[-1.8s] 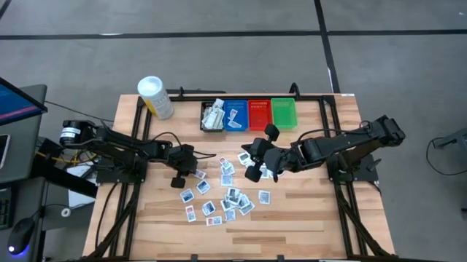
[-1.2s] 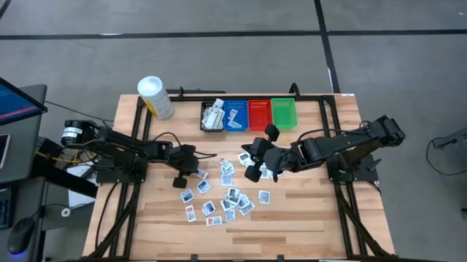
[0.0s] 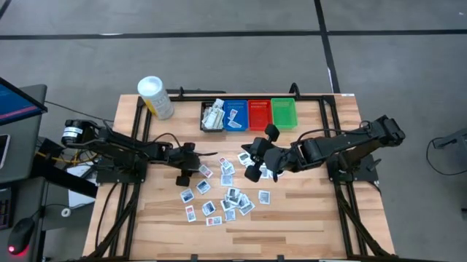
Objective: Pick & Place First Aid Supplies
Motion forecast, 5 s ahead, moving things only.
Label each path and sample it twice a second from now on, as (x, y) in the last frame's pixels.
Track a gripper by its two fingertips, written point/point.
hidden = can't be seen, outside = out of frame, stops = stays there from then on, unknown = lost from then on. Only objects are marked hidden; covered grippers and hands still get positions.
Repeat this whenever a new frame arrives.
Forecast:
white packet with red label: (205, 170) (205, 170) (206, 170) (206, 170) (205, 168) (208, 163) (215, 149) (228, 126) (236, 114) (235, 120) (234, 124)
robot's left gripper: (199, 164)/(198, 171) (201, 165)/(199, 173) (204, 167)/(202, 174) (202, 172)/(201, 173) (202, 172)/(202, 172) (205, 165)/(205, 165) (213, 155)/(213, 155) (225, 125)/(225, 126) (233, 116)/(233, 117) (233, 114)/(233, 116) (229, 108)/(230, 113)

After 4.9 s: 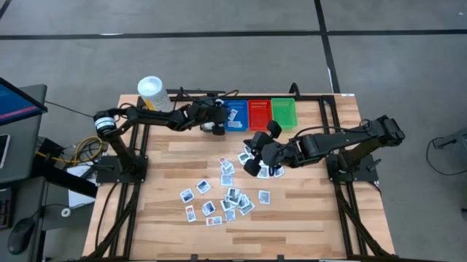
white packet with red label: (225, 163) (225, 163) (225, 163) (225, 163) (225, 163) (225, 163) (225, 162) (226, 152) (231, 130) (235, 118) (235, 116)
robot's left gripper: (230, 108)/(231, 113) (225, 140)/(224, 144) (218, 160)/(217, 163) (220, 158)/(219, 161) (220, 159)/(219, 162) (219, 160)/(218, 162) (218, 163)/(218, 163) (221, 153)/(220, 153) (225, 132)/(225, 132) (230, 117)/(230, 117) (229, 115)/(229, 116)

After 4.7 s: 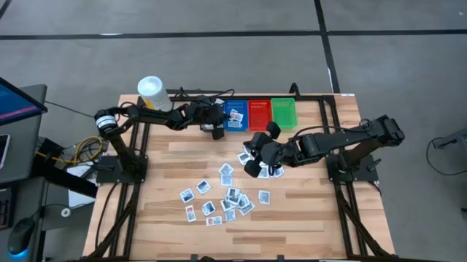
robot's left gripper: (230, 118)/(230, 118) (227, 113)/(228, 115) (224, 116)/(225, 120) (209, 134)/(210, 138) (198, 160)/(197, 163) (192, 174)/(191, 178) (188, 188)/(186, 192) (186, 192)/(185, 196) (184, 207)/(183, 211) (183, 213)/(182, 217) (191, 205)/(187, 214)
robot's right gripper: (244, 144)/(244, 144) (244, 143)/(244, 143) (244, 144)/(244, 144) (244, 145)/(244, 145) (233, 157)/(233, 157) (213, 179)/(213, 179) (217, 199)/(217, 198) (220, 210)/(220, 210) (219, 213)/(219, 213) stops

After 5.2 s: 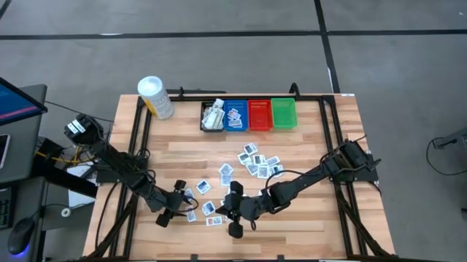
white packet with red label: (190, 213) (190, 214) (196, 215) (195, 215) (194, 216) (202, 209) (213, 203) (224, 160) (229, 124) (230, 110) (234, 112)
robot's left gripper: (191, 205)/(187, 215) (192, 205)/(187, 214) (191, 207)/(189, 212) (189, 211)/(189, 211) (190, 213)/(190, 213) (197, 207)/(197, 207) (207, 202)/(207, 202) (222, 168)/(222, 168) (221, 122)/(221, 122) (226, 113)/(227, 113) (230, 113)/(230, 113)
robot's right gripper: (216, 211)/(216, 211) (216, 210)/(216, 210) (215, 208)/(215, 208) (215, 208)/(215, 208) (213, 210)/(213, 210) (218, 218)/(218, 218) (240, 225)/(240, 225) (260, 200)/(260, 200) (250, 161)/(250, 161) (240, 141)/(240, 141) (244, 138)/(244, 138)

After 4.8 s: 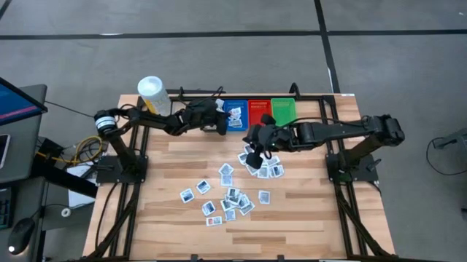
robot's left gripper: (230, 115)/(230, 115) (228, 111)/(230, 113) (230, 114)/(232, 117) (238, 152)/(238, 155) (225, 195)/(224, 200) (210, 218)/(209, 225) (210, 214)/(210, 220) (208, 218)/(208, 226) (208, 217)/(208, 225) (206, 217)/(206, 224) (205, 219)/(205, 220)
robot's right gripper: (243, 140)/(243, 140) (244, 138)/(244, 138) (244, 142)/(244, 142) (245, 159)/(245, 159) (250, 189)/(250, 189) (241, 213)/(241, 213) (240, 219)/(240, 219) stops

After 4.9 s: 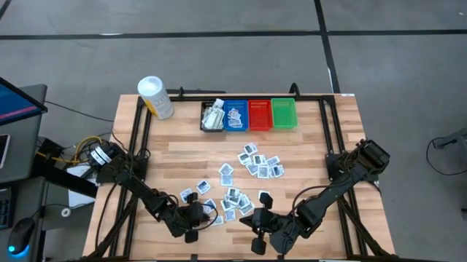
white packet with red label: (215, 221) (215, 223) (214, 223) (214, 224) (214, 224) (214, 224) (214, 224) (214, 224) (218, 219) (225, 210) (233, 188)
robot's left gripper: (205, 218)/(205, 220) (208, 221)/(207, 227) (211, 218)/(209, 228) (213, 219)/(211, 230) (212, 219)/(211, 227) (212, 221)/(211, 225) (213, 222)/(213, 226) (214, 223)/(214, 227) (215, 226)/(215, 227) (222, 218)/(222, 218) (231, 189)/(231, 190)
robot's right gripper: (240, 219)/(240, 219) (240, 219)/(240, 219) (240, 221)/(240, 221) (240, 220)/(240, 220) (240, 220)/(240, 220) (240, 220)/(240, 220) (240, 220)/(240, 220) (241, 222)/(241, 222) (242, 224)/(242, 224) (243, 228)/(243, 228) (246, 221)/(246, 221)

